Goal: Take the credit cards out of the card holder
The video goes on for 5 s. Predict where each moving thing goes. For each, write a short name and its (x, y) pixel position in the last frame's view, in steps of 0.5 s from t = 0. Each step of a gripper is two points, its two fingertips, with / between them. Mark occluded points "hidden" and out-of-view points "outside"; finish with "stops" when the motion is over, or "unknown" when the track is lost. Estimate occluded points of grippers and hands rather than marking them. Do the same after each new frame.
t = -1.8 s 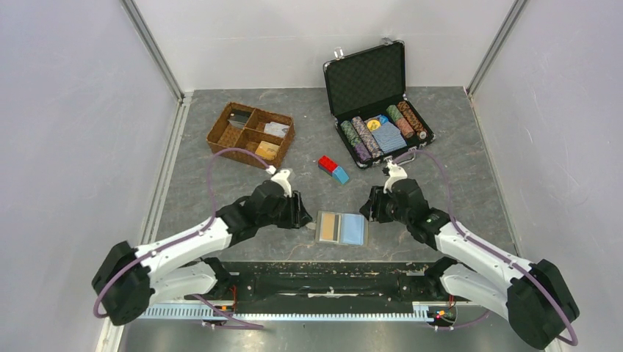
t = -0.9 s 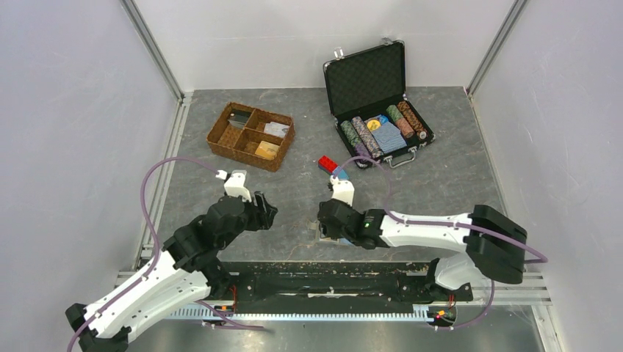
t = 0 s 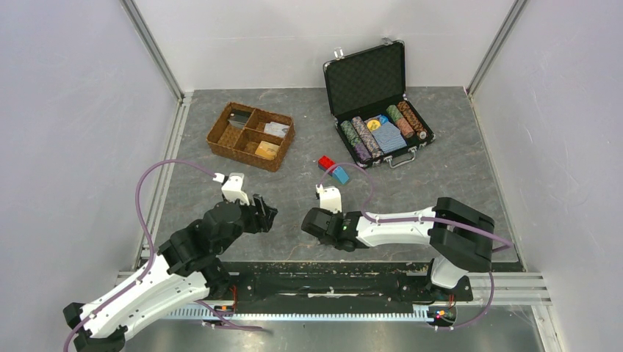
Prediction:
robot's left gripper: (259, 207)/(276, 209) (259, 207)/(276, 209) (259, 207)/(276, 209) (259, 207)/(276, 209) (260, 209)/(278, 211) (265, 214)/(282, 216) (280, 218)/(296, 221) (299, 222)/(310, 223) (312, 219)/(320, 219) (319, 221)/(325, 221) (327, 221)/(333, 221)

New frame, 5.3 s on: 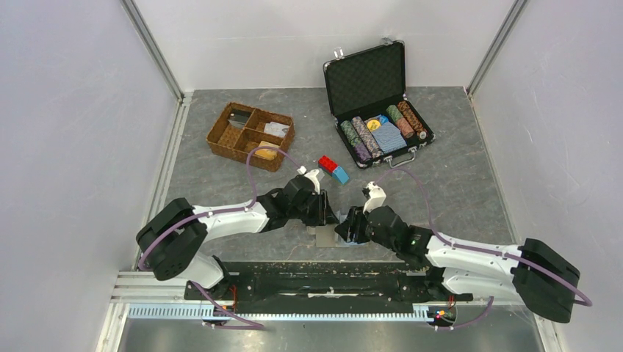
orange credit card: hidden (348, 228) (348, 229) (349, 229) (349, 229) (349, 229) (349, 229) (344, 227) (337, 224) (332, 235) (330, 245)
robot's left gripper: (332, 221)/(337, 221) (337, 223)/(343, 223) (321, 209)/(328, 209) (337, 222)/(341, 222) (331, 228)/(338, 228) (338, 229)/(344, 229) (343, 228)/(343, 228) (343, 227)/(343, 227) (333, 223)/(333, 223) (327, 231)/(327, 231) (327, 242)/(327, 242)
robot's right gripper: (336, 228)/(346, 226) (348, 226)/(354, 225) (355, 224)/(361, 223) (349, 220)/(353, 219) (353, 230)/(356, 229) (353, 229)/(355, 229) (353, 229)/(355, 229) (353, 229)/(355, 229) (353, 229)/(356, 228) (344, 220)/(349, 212) (337, 234)/(339, 225)

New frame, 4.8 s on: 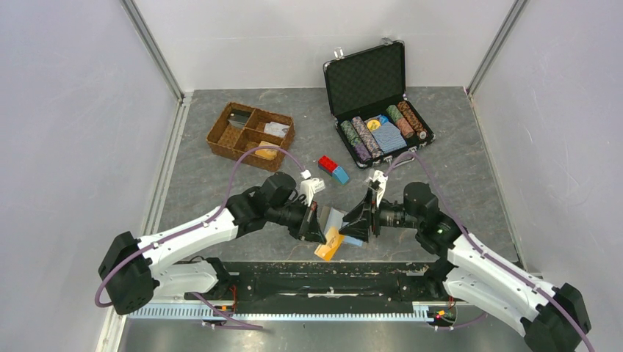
orange credit card: (329, 244) (331, 248) (332, 247) (333, 234) (342, 211) (347, 202) (348, 202) (334, 188) (296, 160) (266, 145) (261, 145)
robot's left gripper: (326, 241)/(326, 241) (328, 244)/(328, 244) (327, 241)/(329, 243) (308, 203)/(317, 209) (318, 208)/(324, 209) (331, 203)/(332, 203) (332, 204)/(332, 204) (324, 197)/(324, 197) (288, 163)/(288, 163) (249, 143)/(249, 143) (251, 143)/(251, 143)
robot's right gripper: (339, 230)/(342, 219) (336, 238)/(337, 232) (336, 240)/(336, 240) (337, 223)/(337, 223) (352, 206)/(352, 206) (357, 198)/(357, 198) (357, 198)/(357, 198) (357, 200)/(358, 200) (356, 205)/(367, 204) (354, 204)/(368, 200) (349, 202)/(366, 199)

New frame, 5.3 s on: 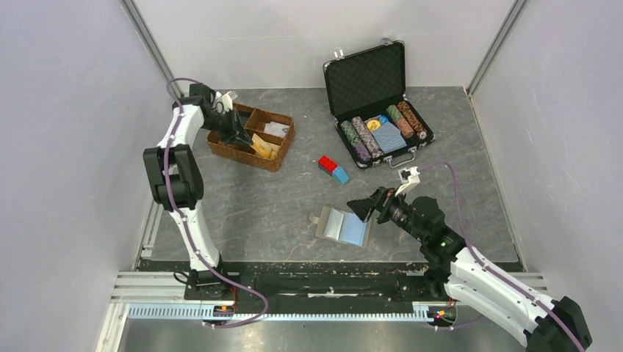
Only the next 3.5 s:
robot's left gripper: (253, 143)/(253, 143) (260, 144)/(260, 144) (262, 145)/(262, 145) (260, 146)/(263, 145) (258, 141)/(262, 139) (257, 139)/(266, 135) (262, 156)/(281, 157) (263, 182)/(278, 190)
robot's right gripper: (348, 201)/(366, 198) (348, 199)/(366, 196) (348, 199)/(366, 196) (348, 199)/(366, 195) (349, 199)/(367, 195) (358, 192)/(380, 188) (376, 183)/(403, 179) (378, 186)/(405, 182)

